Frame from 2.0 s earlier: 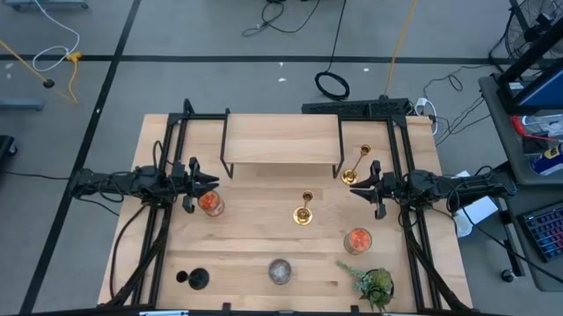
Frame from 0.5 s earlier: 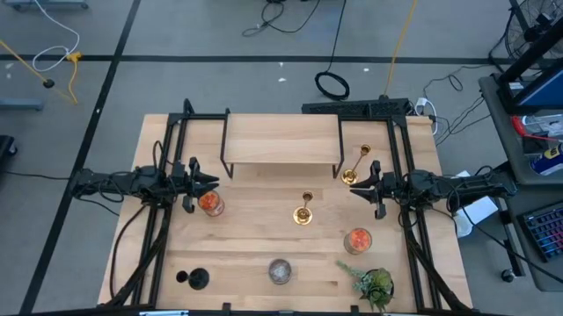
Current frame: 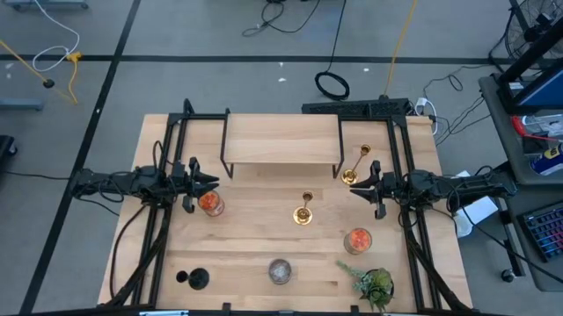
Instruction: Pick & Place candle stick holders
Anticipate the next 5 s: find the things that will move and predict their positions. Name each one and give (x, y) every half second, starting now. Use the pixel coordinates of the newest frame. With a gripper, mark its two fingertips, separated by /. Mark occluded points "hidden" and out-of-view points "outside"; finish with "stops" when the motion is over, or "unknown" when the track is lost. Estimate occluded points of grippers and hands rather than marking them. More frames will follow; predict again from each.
robot's left gripper: (220, 180)/(219, 185) (220, 180)/(219, 185) (217, 174)/(217, 180) (216, 172)/(216, 177) (213, 169)/(213, 174) (217, 166)/(217, 171) (214, 170)/(215, 175) (207, 186)/(209, 190) stops
robot's right gripper: (350, 190)/(350, 187) (350, 190)/(350, 187) (351, 189)/(351, 186) (357, 175)/(357, 171) (354, 172)/(355, 168) (358, 167)/(359, 164) (354, 169)/(355, 166) (352, 171)/(353, 167) stops

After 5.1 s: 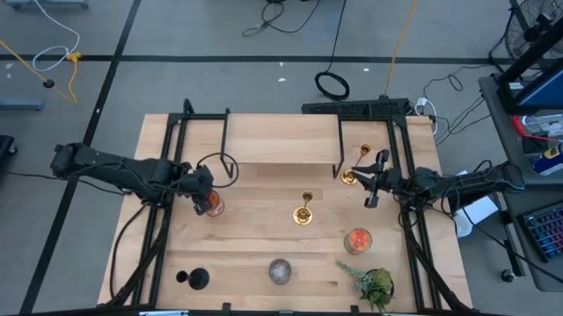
orange candle in glass jar: (211, 203) (215, 204) (223, 205) (241, 191) (243, 154) (245, 117) (243, 118) stops
robot's left gripper: (206, 189)/(208, 193) (207, 193)/(209, 197) (223, 195)/(223, 195) (241, 180)/(241, 180) (253, 134)/(253, 134) (240, 104)/(240, 104) (234, 107)/(235, 107) (235, 107)/(235, 108) (235, 107)/(236, 108) (235, 101)/(239, 107) (230, 99)/(234, 107)
robot's right gripper: (350, 173)/(351, 169) (349, 173)/(350, 169) (350, 173)/(350, 169) (350, 172)/(351, 169) (350, 172)/(351, 168) (350, 172)/(351, 169) (348, 174)/(348, 171) (349, 172)/(350, 168) (347, 176)/(349, 167) (347, 176)/(349, 166) (347, 191)/(347, 180)

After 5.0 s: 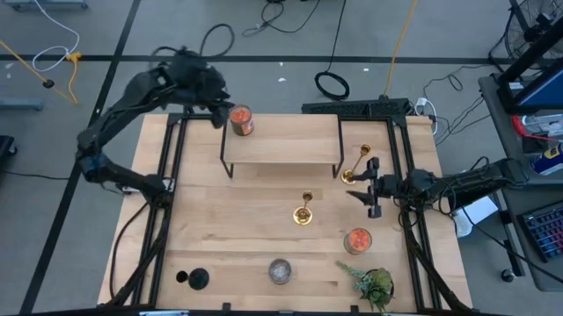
gray candle in glass jar: (280, 271) (280, 271) (280, 271) (280, 271) (280, 271) (280, 271) (277, 269) (278, 272) (277, 218) (276, 164) (276, 120)
robot's left gripper: (230, 99)/(234, 107) (240, 148)/(238, 158) (264, 198)/(259, 208) (269, 224)/(268, 233) (275, 240)/(275, 249) (279, 251)/(280, 260) (278, 253)/(278, 262) (278, 253)/(278, 254) (275, 214)/(275, 215) (275, 145)/(275, 145) (269, 104)/(269, 104)
robot's right gripper: (347, 191)/(347, 180) (342, 205)/(340, 193) stops

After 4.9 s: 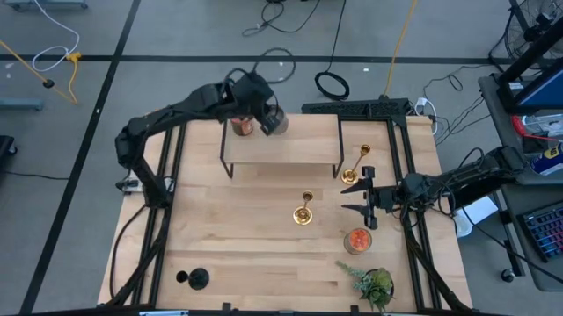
orange candle in glass jar: (358, 241) (358, 241) (358, 241) (358, 241) (358, 241) (358, 241) (358, 241) (359, 239) (357, 242) (353, 228) (339, 181)
robot's left gripper: (268, 106)/(268, 106) (272, 107)/(272, 107) (274, 108)/(274, 109) (275, 105)/(278, 108) (268, 96)/(273, 101) (247, 112)/(250, 118) (243, 135)/(245, 141) (243, 137)/(246, 143) (244, 139)/(247, 145) stops
robot's right gripper: (342, 204)/(341, 192) (342, 204)/(341, 192) (342, 204)/(341, 192) (342, 204)/(341, 192) (342, 204)/(341, 192) (336, 205)/(334, 193) (353, 227)/(350, 217) (360, 231)/(358, 221) (354, 228)/(354, 228) (350, 221)/(350, 221) (336, 168)/(336, 168)

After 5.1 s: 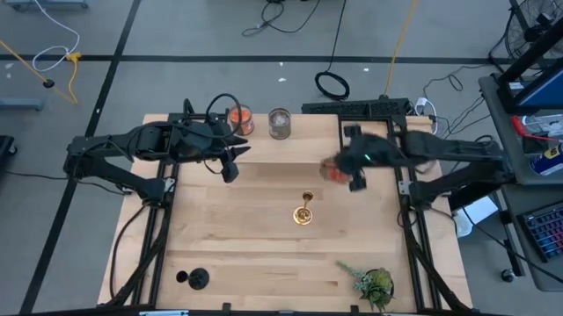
orange candle in glass jar: (336, 170) (322, 129) (323, 124) stops
robot's left gripper: (248, 141)/(250, 146) (248, 141)/(250, 147) (248, 141)/(250, 147) (248, 141)/(250, 147) (248, 141)/(250, 147) (247, 141)/(250, 147) (247, 156)/(248, 163) (236, 164)/(237, 170) stops
robot's right gripper: (333, 157)/(333, 157) (322, 120)/(322, 120) (325, 109)/(325, 109) (328, 106)/(329, 106) (325, 106)/(327, 104) (324, 105)/(329, 98) (336, 131)/(339, 121) (354, 167)/(356, 157) (361, 184)/(364, 176) (356, 164)/(361, 157) (354, 158)/(358, 153)

